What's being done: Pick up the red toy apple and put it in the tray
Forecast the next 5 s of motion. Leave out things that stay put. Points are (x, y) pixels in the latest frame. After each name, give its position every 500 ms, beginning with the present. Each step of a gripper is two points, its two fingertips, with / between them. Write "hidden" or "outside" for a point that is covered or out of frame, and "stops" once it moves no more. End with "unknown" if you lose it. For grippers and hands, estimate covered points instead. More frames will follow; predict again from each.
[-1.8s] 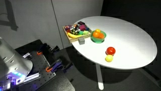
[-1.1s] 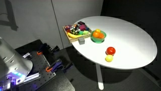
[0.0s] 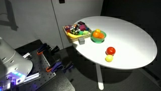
gripper: (62, 3)/outside (75, 13)/(70, 6) (85, 24)/(81, 17) (90, 37)/(86, 29) (93, 43)/(89, 35) (95, 44)/(91, 36) (95, 44)/(91, 36) (97, 44)/(92, 35) (101, 47)/(96, 39) (107, 51)/(101, 43) (114, 53)/(107, 45)

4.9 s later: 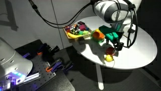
red toy apple: (111, 51) (111, 51) (111, 51) (111, 51) (111, 51) (110, 51) (111, 50) (112, 47) (111, 42) (110, 36) (109, 36)
gripper: (113, 53)/(107, 45) (117, 53)/(110, 45) (116, 51)/(110, 44) (115, 52)/(109, 45) (114, 53)/(108, 46) (113, 54)/(108, 48) (114, 54)/(109, 47) (115, 50)/(111, 44) (114, 44)/(110, 38) (113, 39)/(109, 33) (111, 38)/(107, 32)

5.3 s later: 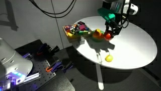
red toy apple: (108, 35) (108, 35) (108, 34) (105, 29) (101, 23) (96, 20) (92, 21) (90, 23) (89, 26) (89, 27) (89, 28)
gripper: (111, 38)/(107, 32) (111, 38)/(106, 32) (111, 36)/(106, 31) (107, 31)/(103, 26) (104, 25)/(99, 21) (99, 21)/(94, 18) (94, 22)/(90, 18) (92, 24)/(88, 21) (91, 27)/(88, 23) (91, 28)/(87, 25) (91, 29)/(88, 26)

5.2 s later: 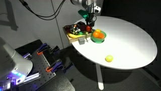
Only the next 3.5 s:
gripper: (91, 29)/(87, 26) (91, 29)/(87, 25) (92, 27)/(88, 23) (93, 24)/(89, 20) (95, 22)/(89, 19) (97, 20)/(90, 17) (98, 17)/(90, 13) (99, 10)/(91, 7)

